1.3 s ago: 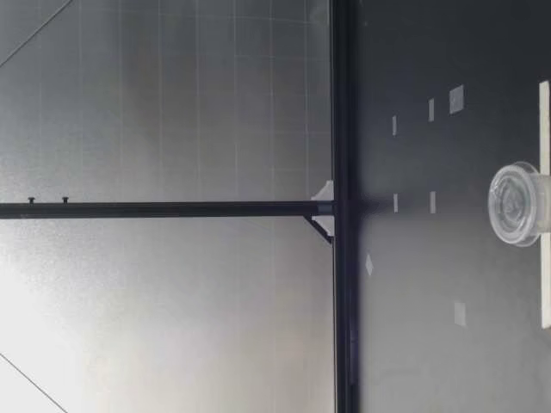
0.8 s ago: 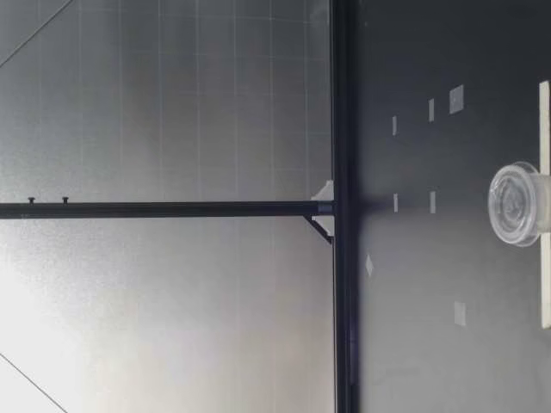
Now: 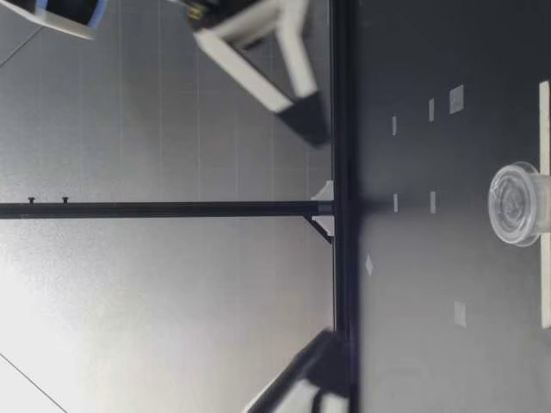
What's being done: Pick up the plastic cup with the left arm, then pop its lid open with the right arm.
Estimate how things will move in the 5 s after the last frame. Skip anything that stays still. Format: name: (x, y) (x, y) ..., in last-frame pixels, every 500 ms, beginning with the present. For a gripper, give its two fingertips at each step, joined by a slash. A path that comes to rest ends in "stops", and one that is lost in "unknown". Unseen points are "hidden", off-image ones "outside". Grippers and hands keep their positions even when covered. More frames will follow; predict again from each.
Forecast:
clear plastic cup: (525, 204) (525, 204) (525, 204) (525, 204) (525, 204) (524, 200) (531, 194) (536, 191) (532, 194) (303, 215) (219, 213)
clear plastic lid: (513, 204) (513, 204) (513, 204) (513, 204) (514, 204) (513, 198) (525, 176) (531, 170) (526, 174) (288, 206) (203, 208)
left gripper: (327, 332)/(343, 337) (411, 300)/(438, 305) (494, 268)/(534, 274) (518, 249)/(546, 253) (524, 234)/(549, 234) (524, 225)/(549, 220) (528, 215)/(549, 211) (531, 199)/(549, 196) (531, 199)/(549, 194) (309, 205)/(335, 204) (232, 203)/(252, 200)
right gripper: (321, 144)/(319, 140) (387, 162)/(384, 159) (452, 181)/(449, 177) (478, 187)/(474, 183) (492, 189)/(489, 185) (507, 183)/(503, 179) (524, 170)/(520, 166) (527, 167)/(523, 163) (517, 162)/(514, 159) (288, 98)/(344, 94) (182, 125)/(273, 144)

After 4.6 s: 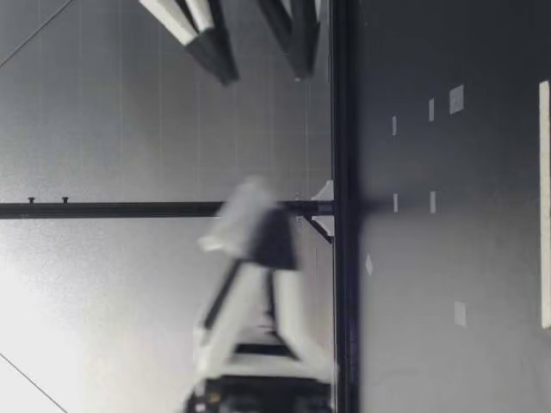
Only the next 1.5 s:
clear plastic cup: (245, 220) (213, 212) (219, 217) (229, 215)
clear plastic lid: (228, 213) (196, 206) (140, 189) hidden
left gripper: (254, 206)/(281, 206) (226, 202)/(245, 199) (232, 204)/(252, 200) (243, 203)/(263, 199)
right gripper: (231, 83)/(302, 78) (170, 135)/(265, 160) (13, 90)/(90, 133) (5, 65)/(97, 124)

